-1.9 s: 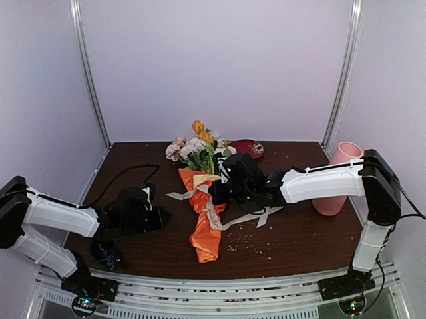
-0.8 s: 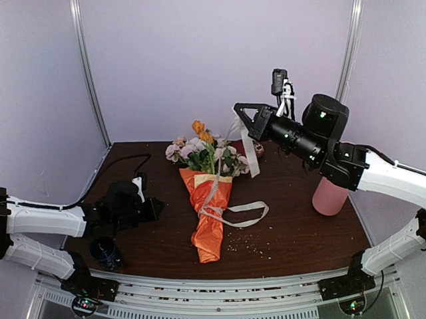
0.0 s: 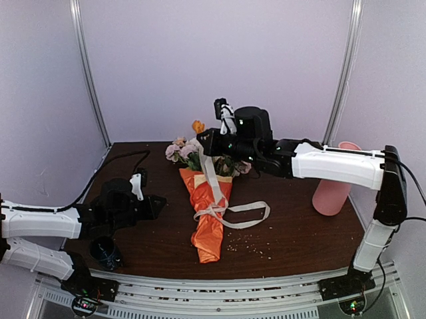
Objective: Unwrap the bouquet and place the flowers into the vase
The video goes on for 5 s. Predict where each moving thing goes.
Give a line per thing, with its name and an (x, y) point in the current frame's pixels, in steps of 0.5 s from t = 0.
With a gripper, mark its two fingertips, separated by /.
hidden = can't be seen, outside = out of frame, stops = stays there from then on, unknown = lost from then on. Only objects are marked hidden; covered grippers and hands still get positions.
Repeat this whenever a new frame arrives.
cream ribbon: (223, 198) (220, 211) (220, 211) (220, 211) (220, 211) (220, 211) (220, 211) (220, 211) (219, 210) (214, 203) (227, 166)
robot's left gripper: (164, 200)/(165, 200) (158, 203)/(159, 203) (146, 175)/(151, 175) (137, 162)/(159, 163) (132, 175)/(150, 172) (120, 150)/(140, 152) (120, 154)/(139, 158) (123, 154)/(142, 159) (124, 155)/(143, 159) (125, 156)/(143, 160) (129, 155)/(146, 160)
robot's right gripper: (199, 137)/(201, 137) (208, 177)/(228, 174) (222, 213)/(239, 208) (235, 187)/(258, 186) (237, 184)/(260, 182) (218, 218)/(232, 213) (203, 212)/(215, 210) (207, 215)/(218, 213) (212, 214)/(213, 214) (216, 180)/(216, 180) (237, 107)/(237, 107)

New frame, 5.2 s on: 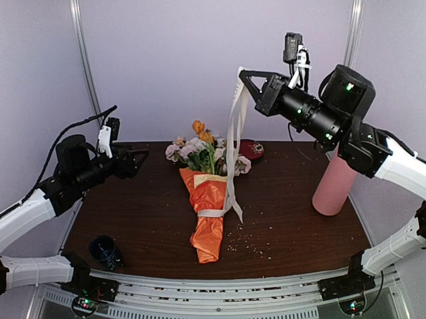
cream ribbon: (232, 152) (234, 138) (243, 136) (255, 134) (249, 136) (251, 136) (247, 138) (249, 153) (243, 167) (219, 168) (208, 156)
robot's left gripper: (132, 147)/(148, 153) (172, 138)/(180, 151) (206, 154)/(209, 172) (235, 174)/(236, 193) (241, 177)/(244, 194) (249, 183)/(250, 201) (250, 188)/(251, 196) (247, 188)/(247, 188) (211, 134)/(212, 134) (196, 81)/(196, 81) (192, 66)/(193, 66)
robot's right gripper: (243, 73)/(243, 74) (241, 50)/(241, 50) (273, 37)/(273, 37) (274, 39)/(274, 39) (271, 43)/(271, 43) (268, 44)/(268, 44) (267, 44)/(267, 44) (267, 65)/(267, 65) (275, 145)/(275, 145) (237, 182)/(255, 171) (228, 156)/(249, 147)

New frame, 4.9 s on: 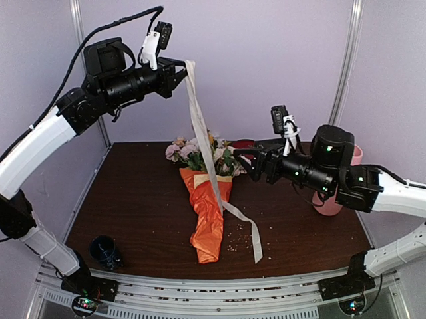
cream ribbon: (209, 156) (202, 153) (198, 152) (194, 151) (197, 155) (212, 167) (226, 175) (223, 169) (226, 172) (235, 167) (228, 148)
robot's left gripper: (193, 67)/(193, 67) (181, 55)/(182, 55) (176, 49)/(176, 49) (170, 45)/(171, 45) (167, 49)/(168, 49) (173, 95)/(173, 95) (189, 128)/(189, 128) (185, 73)/(185, 73) (193, 137)/(208, 142) (161, 135)/(172, 153) (175, 124)/(180, 146)
robot's right gripper: (235, 152)/(255, 144) (208, 173)/(229, 161) (194, 170)/(219, 158) (187, 164)/(208, 154) (194, 160)/(195, 160) (228, 155)/(228, 155) (229, 168)/(230, 168) (215, 176)/(215, 176) (222, 145)/(223, 145) (235, 114)/(235, 114) (220, 104)/(220, 104)

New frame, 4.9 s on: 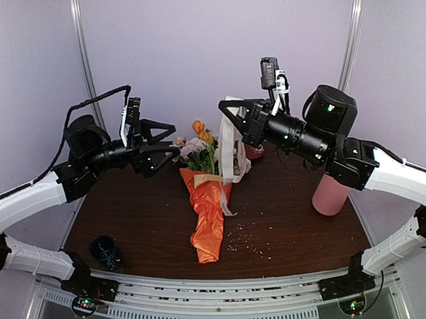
cream ribbon: (230, 148) (222, 149) (218, 150) (248, 149) (274, 149) (277, 159) (279, 166) stops
robot's left gripper: (174, 128)/(179, 150) (172, 124)/(178, 146) (151, 118)/(165, 139) (130, 131)/(153, 148) (135, 143)/(158, 161) (138, 146)/(161, 163) (141, 146)/(163, 163) (144, 146)/(165, 162) (145, 148)/(166, 164) (130, 147)/(155, 156) (131, 147)/(155, 155)
robot's right gripper: (222, 103)/(222, 103) (207, 106)/(207, 106) (236, 85)/(236, 85) (288, 69)/(289, 69) (285, 107)/(285, 107) (278, 121)/(297, 130) (272, 140)/(293, 148) (270, 160)/(292, 167) (241, 143)/(266, 145) (194, 200)/(210, 196) (199, 211)/(208, 209)

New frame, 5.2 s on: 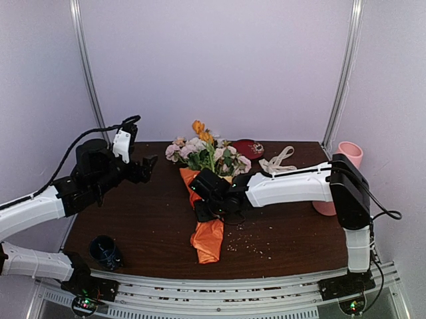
robot's left gripper: (133, 149)/(156, 157) (135, 150)/(158, 159) (135, 150)/(158, 159) (136, 151)/(159, 160) (141, 151)/(163, 159) (164, 173)/(183, 178) (179, 187)/(187, 190) (206, 172)/(206, 172) (178, 164)/(197, 170) (168, 189)/(186, 196) (175, 191)/(179, 193)
robot's right gripper: (199, 212)/(208, 210) (205, 215)/(205, 215) (210, 208)/(211, 208) (221, 204)/(224, 204) (220, 194)/(235, 196) (224, 190)/(240, 190) (232, 182)/(248, 182) (243, 170)/(259, 171) (248, 167)/(265, 167) (243, 169)/(260, 169) (242, 167)/(259, 167)

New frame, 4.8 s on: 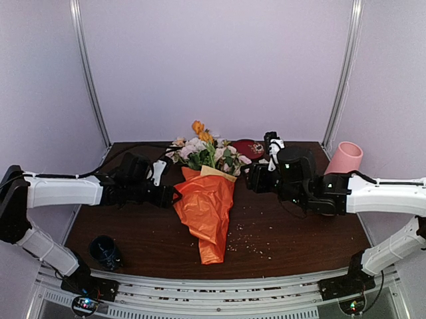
orange and yellow wrapping paper: (206, 209) (207, 208) (217, 214) (231, 216) (237, 217) (237, 217) (237, 217) (235, 217) (224, 218) (214, 219) (207, 220)
robot's left gripper: (168, 191)/(181, 197) (184, 185)/(184, 185) (229, 173)/(229, 173) (266, 197)/(273, 200) (247, 179)/(263, 186) (195, 171)/(217, 176) (199, 185)/(213, 186) (206, 185)/(206, 185) (151, 185)/(152, 185) (128, 206)/(132, 204) (113, 189)/(132, 180)
robot's right gripper: (243, 168)/(260, 168) (242, 167)/(260, 166) (255, 159)/(273, 158) (280, 150)/(300, 150) (278, 154)/(297, 154) (260, 204)/(276, 204) (259, 214)/(274, 215) (258, 215)/(273, 216) (256, 219)/(270, 220) (255, 221)/(269, 222) (248, 212)/(263, 213)

